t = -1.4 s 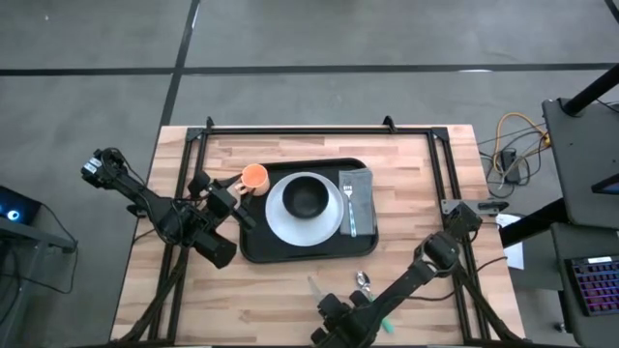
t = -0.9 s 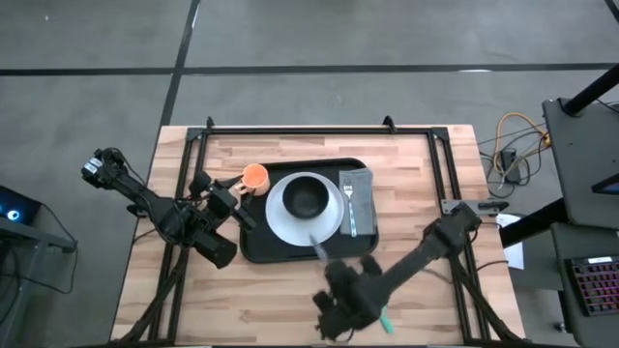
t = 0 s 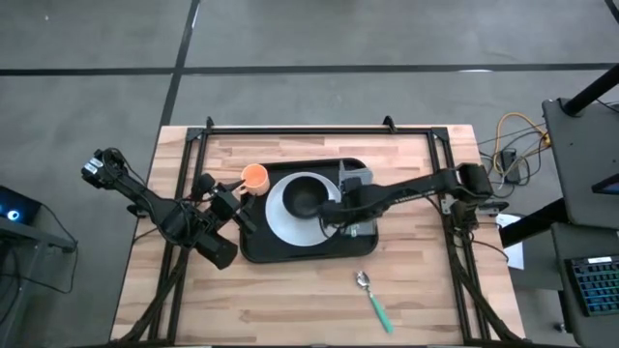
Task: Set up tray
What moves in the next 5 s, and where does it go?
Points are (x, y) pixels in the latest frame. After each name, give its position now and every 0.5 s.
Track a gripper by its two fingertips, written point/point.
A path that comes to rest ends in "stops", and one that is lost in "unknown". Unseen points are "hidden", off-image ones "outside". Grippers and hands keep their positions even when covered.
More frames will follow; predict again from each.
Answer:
silver knife: (346, 193) (349, 196) (352, 199) (354, 202) stops
spoon with green handle: (373, 301) (373, 301) (373, 301) (373, 301) (373, 301) (373, 301) (373, 301) (373, 299) (373, 293) (369, 261) (360, 209)
robot's right gripper: (351, 201)/(351, 201) (360, 205)/(360, 205) (357, 206)/(357, 206) (356, 209)/(356, 209) (350, 211)/(356, 210) (351, 231)/(356, 229) (371, 288)/(378, 286) (366, 299)/(373, 296) (371, 300)/(373, 299) (371, 255)/(372, 255) (354, 198)/(355, 198)

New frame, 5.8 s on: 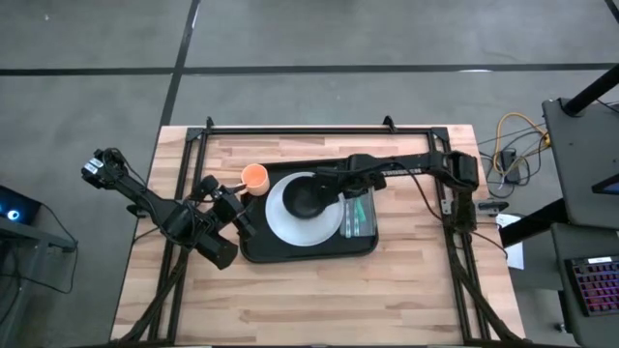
spoon with green handle: (356, 193) (360, 201) (361, 204) stops
robot's left gripper: (247, 185)/(257, 197) (247, 185)/(257, 197) (247, 185)/(257, 197) (247, 185)/(257, 198) (247, 185)/(257, 198) (245, 180)/(255, 192) (238, 149)/(251, 158) (256, 146)/(268, 156) (253, 150)/(266, 157) (242, 158)/(254, 165) (229, 163)/(240, 170)
robot's right gripper: (353, 191)/(354, 191) (358, 199)/(359, 199) (360, 202)/(361, 202) (362, 206)/(363, 206) (359, 203)/(365, 202) (362, 186)/(367, 184) (388, 176)/(395, 171) (387, 183)/(391, 176) (387, 196)/(389, 188) (387, 201)/(388, 193) (386, 202)/(387, 194)

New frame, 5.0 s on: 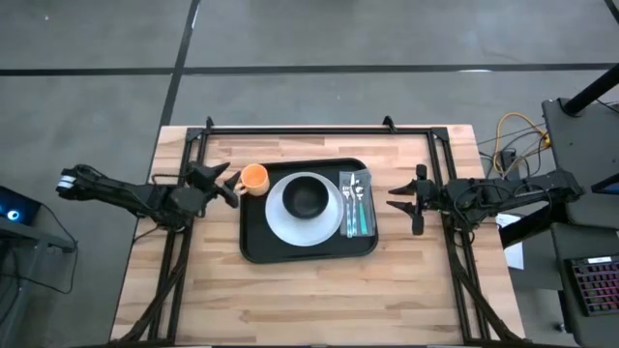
robot's right gripper: (386, 202)/(387, 194) (384, 194)/(386, 187) (383, 194)/(386, 187) (382, 194)/(385, 188) (384, 191)/(387, 185) (384, 190)/(387, 184) (384, 191)/(387, 185) (382, 195)/(385, 188) (386, 201)/(387, 193) (390, 204)/(390, 196) (397, 215)/(395, 207)

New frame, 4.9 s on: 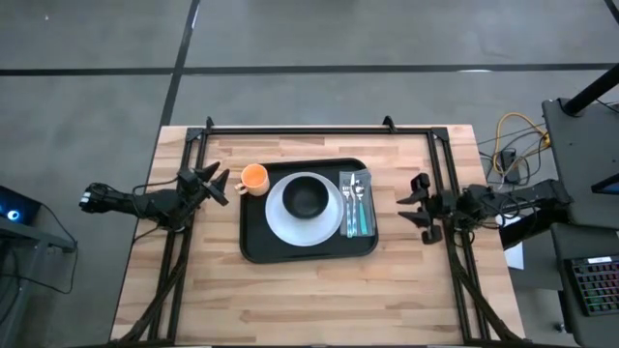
robot's right gripper: (397, 211)/(396, 203) (399, 222)/(396, 214) (397, 224)/(396, 215) (391, 209)/(392, 202) (387, 210)/(390, 204) (387, 210)/(390, 204) (388, 209)/(390, 202) (394, 198)/(397, 191) stops

